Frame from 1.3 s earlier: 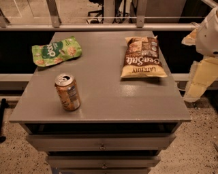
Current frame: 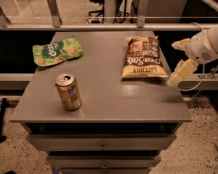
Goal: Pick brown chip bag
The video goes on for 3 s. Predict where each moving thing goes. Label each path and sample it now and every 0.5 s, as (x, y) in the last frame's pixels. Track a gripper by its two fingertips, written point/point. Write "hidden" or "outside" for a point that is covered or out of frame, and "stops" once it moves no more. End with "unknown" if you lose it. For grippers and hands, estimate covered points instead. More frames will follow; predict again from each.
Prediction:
brown chip bag: (143, 58) (142, 57) (140, 56) (138, 52) (139, 46) (140, 39) (145, 27)
robot gripper: (172, 45)/(169, 84) (157, 47)/(151, 80) (147, 47)/(138, 75) (144, 46)/(135, 68) (141, 43)/(135, 58) (144, 35)/(138, 49) (150, 24)/(143, 38)

